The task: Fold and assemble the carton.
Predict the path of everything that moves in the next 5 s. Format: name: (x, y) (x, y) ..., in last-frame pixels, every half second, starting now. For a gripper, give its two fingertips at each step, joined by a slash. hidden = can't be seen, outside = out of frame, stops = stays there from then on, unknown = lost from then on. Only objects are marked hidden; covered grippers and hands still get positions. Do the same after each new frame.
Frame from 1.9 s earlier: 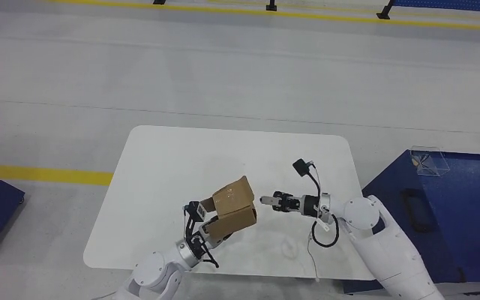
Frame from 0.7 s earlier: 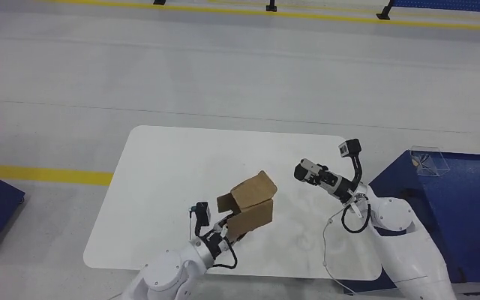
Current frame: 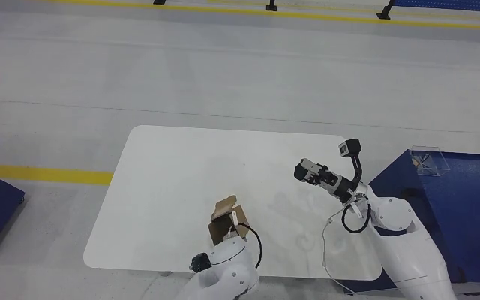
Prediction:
brown cardboard carton: (229, 223) (231, 222) (233, 221) (235, 220) (235, 220) (235, 220) (235, 220) (235, 220) (234, 220) (219, 226) (216, 228)
robot's left gripper: (235, 236)/(235, 236) (245, 244)/(236, 224) (226, 234)/(220, 190) (231, 237)/(227, 193) (183, 219)/(219, 197) (183, 230)/(226, 217) (177, 228)/(219, 210) (194, 231)/(236, 219) (178, 230)/(218, 206) (176, 238)/(215, 211) (177, 241)/(216, 216)
robot's right gripper: (303, 161)/(296, 168) (303, 161)/(296, 168) (303, 161)/(296, 168) (299, 162)/(292, 172) (253, 196)/(287, 191) (244, 215)/(278, 206) (236, 209)/(270, 201) (249, 206)/(283, 204) (244, 208)/(277, 205) (217, 208)/(250, 198) (216, 192)/(245, 187)

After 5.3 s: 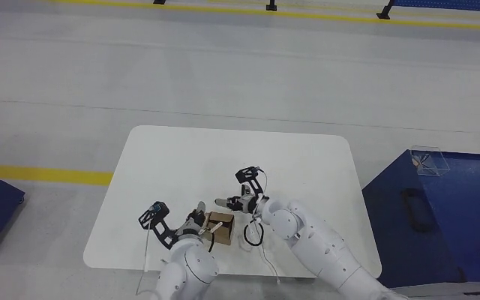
brown cardboard carton: (216, 228) (216, 228) (215, 228) (216, 228) (222, 222) (226, 216) stops
robot's left gripper: (170, 234)/(204, 201) (163, 228)/(195, 194) (170, 262)/(207, 237) (191, 253)/(217, 240) (223, 232)/(224, 232) (221, 237)/(229, 233) (194, 242)/(224, 224) (173, 234)/(224, 226) (180, 229)/(223, 230) (178, 227)/(217, 230) (175, 222)/(213, 225)
robot's right gripper: (216, 201)/(244, 190) (216, 201)/(246, 186) (236, 194)/(267, 182) (237, 192)/(268, 181) (237, 192)/(268, 181) (237, 192)/(268, 181) (239, 189)/(273, 179) (231, 199)/(267, 186) (229, 203)/(265, 189) stops

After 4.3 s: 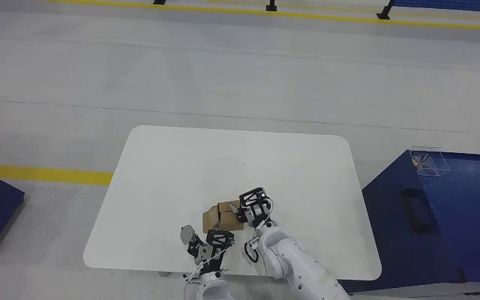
brown cardboard carton: (226, 216) (223, 215) (221, 214) (228, 213) (229, 213) (245, 215) stops
robot's left gripper: (184, 227)/(223, 231) (178, 224)/(216, 228) (164, 216)/(202, 213) (177, 208)/(218, 205) (169, 205)/(207, 205) (200, 212)/(235, 225) (195, 211)/(232, 222) (209, 220)/(251, 234) (220, 230)/(248, 219) (229, 221)/(240, 215) (232, 220)/(242, 215)
robot's right gripper: (228, 204)/(263, 190) (227, 205)/(262, 190) (227, 206)/(262, 190) (233, 200)/(270, 187) (255, 190)/(292, 184) (255, 191)/(291, 184) (255, 190)/(292, 184) (261, 187)/(297, 185) (259, 189)/(294, 186) (260, 188)/(294, 188) (255, 192)/(289, 190)

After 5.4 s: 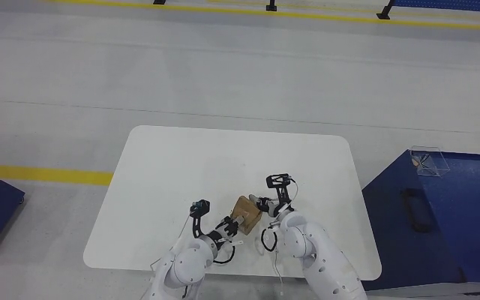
robot's right gripper: (249, 196)/(284, 192) (258, 189)/(293, 189) (252, 195)/(285, 192) (254, 193)/(287, 191) (250, 197)/(284, 193) (250, 197)/(284, 192) (250, 200)/(283, 193) (253, 191)/(286, 190) (252, 195)/(285, 191) (254, 197)/(288, 191) (258, 193)/(292, 189)

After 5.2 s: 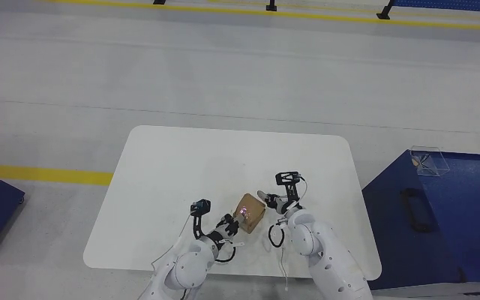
robot's left gripper: (233, 218)/(243, 214) (234, 219)/(243, 215) (234, 219)/(243, 215) (234, 218)/(242, 214) (234, 220)/(243, 216) (234, 221)/(243, 217) (233, 221)/(243, 217) (233, 219)/(242, 215) (220, 212)/(247, 208) (222, 205)/(252, 235) (227, 208)/(253, 232)
robot's right gripper: (258, 192)/(292, 189) (252, 197)/(286, 191) (253, 196)/(285, 191) (252, 196)/(285, 191) (252, 199)/(285, 193) (252, 199)/(285, 193) (250, 202)/(282, 194) (250, 198)/(283, 192) (256, 193)/(289, 191) (246, 197)/(278, 192) (249, 195)/(280, 192)

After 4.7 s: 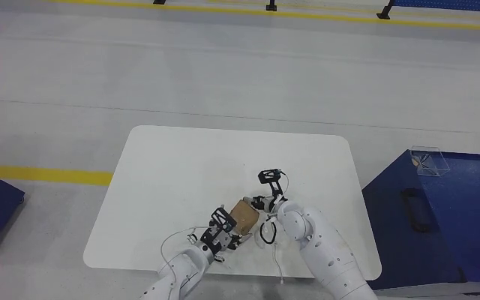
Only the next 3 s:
robot's left gripper: (222, 206)/(252, 236) (234, 212)/(250, 227) (235, 216)/(248, 217) (209, 214)/(228, 202) (239, 206)/(256, 216) (247, 213)/(247, 213) (244, 214)/(244, 214)
robot's right gripper: (243, 199)/(275, 193) (256, 190)/(288, 190) (267, 183)/(297, 188) stops

